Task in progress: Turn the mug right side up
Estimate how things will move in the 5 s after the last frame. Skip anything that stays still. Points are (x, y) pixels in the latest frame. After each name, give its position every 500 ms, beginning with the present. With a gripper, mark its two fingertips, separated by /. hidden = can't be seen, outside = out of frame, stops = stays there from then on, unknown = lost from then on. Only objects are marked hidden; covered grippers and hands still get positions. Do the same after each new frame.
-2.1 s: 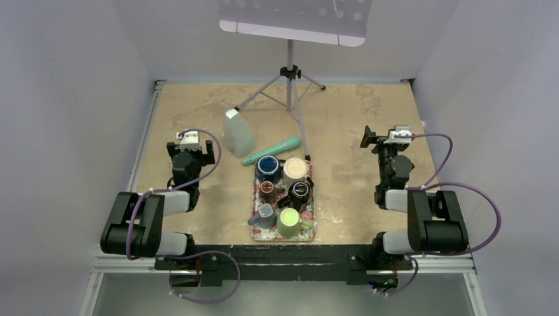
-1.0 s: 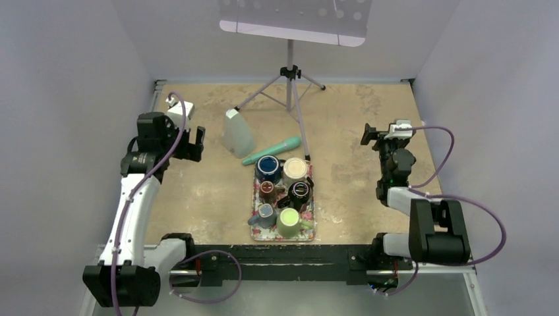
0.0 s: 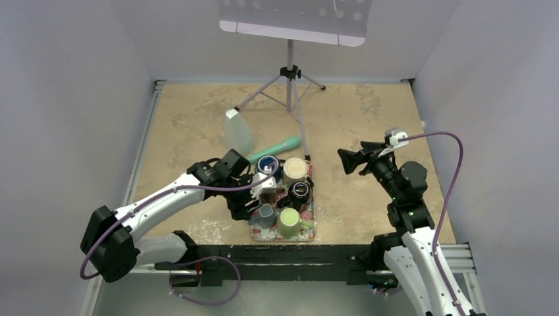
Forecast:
grey-blue mug: (265, 216) (267, 214) (267, 206) (267, 175) (274, 140) (280, 131) (309, 124) (360, 121) (363, 119) (360, 115) hidden
robot's left gripper: (247, 203)/(250, 219) (254, 206)/(257, 219) (254, 207)/(255, 209) (248, 179)/(249, 181) (266, 152)/(267, 154) (273, 145)/(274, 147) (260, 142)/(274, 159) (234, 155)/(251, 174) (228, 162)/(244, 182) (234, 170)/(248, 190) (267, 177)/(272, 192)
robot's right gripper: (339, 149)/(360, 142) (341, 147)/(363, 142) (342, 150)/(364, 144) (326, 144)/(346, 136) (291, 147)/(297, 137) (286, 145)/(286, 141) (312, 107)/(313, 107) (359, 121)/(361, 121) (353, 117)/(354, 117) (345, 110)/(357, 110) (354, 97)/(376, 96)

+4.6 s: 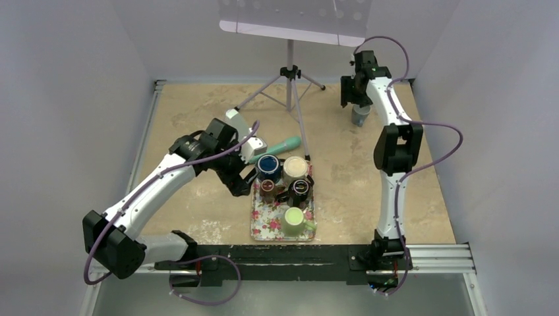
black mug: (299, 191) (299, 191) (299, 191) (298, 190) (303, 163) (312, 133) (321, 124) (339, 114) (381, 116) (408, 125) (398, 121)
robot's left gripper: (237, 173)/(250, 193) (275, 178)/(279, 195) (283, 182)/(286, 197) (285, 195)/(285, 196) (288, 169)/(289, 171) (299, 143)/(301, 144) (311, 141)/(312, 141) (311, 139)/(316, 140) (276, 137)/(292, 154) (255, 155)/(267, 177) (257, 159)/(267, 180)
robot's right gripper: (344, 106)/(361, 106) (354, 105)/(376, 104) (350, 123)/(372, 123) (350, 124)/(372, 123) (346, 126)/(368, 124) (329, 151)/(340, 148) (330, 139)/(334, 138) (330, 124)/(330, 124) (379, 111)/(380, 112) (402, 120)/(403, 121) (391, 115)/(393, 116)

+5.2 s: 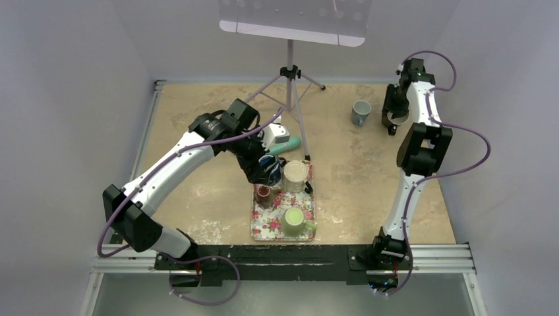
black mug: (395, 119) (395, 125) (381, 142) (379, 144) (378, 145) (381, 138) (386, 129) (392, 125) (398, 131) stops
robot's left gripper: (259, 162)/(268, 183) (283, 169)/(287, 192) (285, 169)/(288, 192) (283, 170)/(286, 193) (283, 169)/(285, 192) (282, 168)/(285, 192) (281, 170)/(284, 194) (278, 170)/(282, 194) stops
robot's right gripper: (384, 116)/(393, 118) (392, 85)/(409, 88) (385, 117)/(401, 123) (364, 149)/(374, 159) (364, 138)/(372, 150) (369, 135)/(374, 143) (381, 124)/(384, 129) (385, 120)/(386, 121) (391, 127)/(392, 127) (391, 132)/(392, 133) (386, 134)/(390, 134)

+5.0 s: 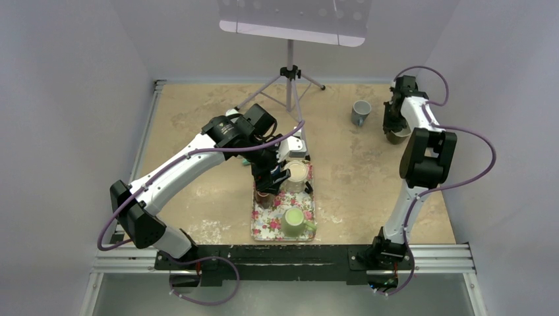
black mug: (397, 132) (394, 124) (391, 114) (388, 106) stops
light green mug: (294, 221) (294, 221) (294, 221) (294, 221) (294, 221) (292, 220) (288, 201) (290, 165) (298, 146) (304, 141) (336, 134)
robot's left gripper: (275, 169)/(278, 193) (275, 169)/(278, 193) (277, 170)/(280, 194) (302, 184)/(300, 208) (316, 208)/(309, 231) (310, 212)/(306, 231) (304, 222)/(304, 225) (302, 147)/(304, 149) (310, 129)/(311, 130) (316, 124)/(317, 125) (301, 116)/(316, 133)
robot's right gripper: (387, 133)/(390, 134) (382, 115)/(384, 116) (378, 102)/(389, 104) (395, 88)/(410, 91) (380, 131)/(394, 134) (380, 133)/(394, 136) (377, 135)/(391, 137) (360, 131)/(376, 133) (310, 155)/(317, 154) (303, 148)/(304, 148) (322, 134)/(323, 134)

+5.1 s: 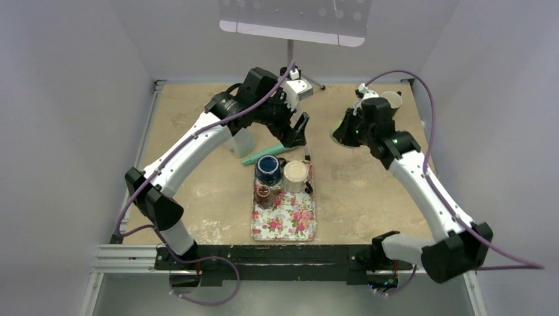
cream mug: (296, 176) (296, 176) (296, 176) (296, 176) (296, 176) (296, 176) (297, 166) (302, 140) (319, 136) (385, 131) (396, 135)
robot's left gripper: (292, 124)/(306, 143) (270, 162)/(276, 184) (271, 167)/(272, 190) (314, 184)/(303, 208) (317, 180)/(308, 195) (306, 185)/(305, 187) (311, 147)/(312, 150) (314, 123)/(316, 124) (317, 115)/(320, 119) (291, 116)/(305, 137) (275, 167)/(280, 189)
robot's right gripper: (336, 134)/(338, 134) (344, 143)/(346, 143) (337, 134)/(348, 132) (354, 116)/(373, 115) (358, 149)/(377, 149) (357, 146)/(377, 146) (358, 138)/(379, 140) (317, 148)/(327, 146) (306, 138)/(306, 138) (383, 130)/(385, 131) (383, 133)/(384, 134)

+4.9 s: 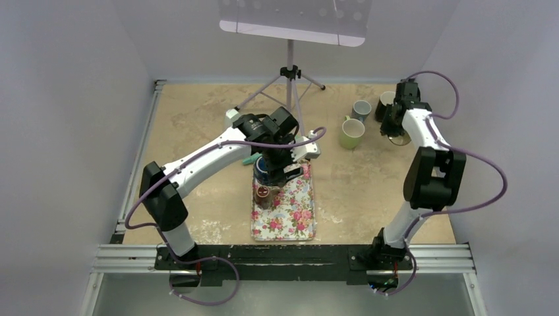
small brown mug: (264, 196) (264, 196) (264, 196) (267, 188) (277, 162) (290, 144) (301, 139) (318, 133) (331, 147) stops
robot's left gripper: (278, 164)/(283, 186) (276, 179)/(278, 197) (275, 189)/(276, 204) (277, 194)/(277, 195) (294, 176)/(294, 177) (306, 132)/(306, 133) (313, 130)/(313, 131) (279, 117)/(296, 132) (261, 133)/(276, 152) (262, 146)/(271, 169) (282, 153)/(286, 170)
robot's right gripper: (384, 134)/(386, 135) (377, 134)/(382, 135) (382, 115)/(393, 117) (385, 115)/(396, 117) (371, 117)/(385, 119) (315, 155)/(321, 152) (298, 149)/(298, 148) (317, 134)/(318, 134) (325, 151)/(326, 150) (317, 147)/(324, 145) (325, 130)/(339, 127)

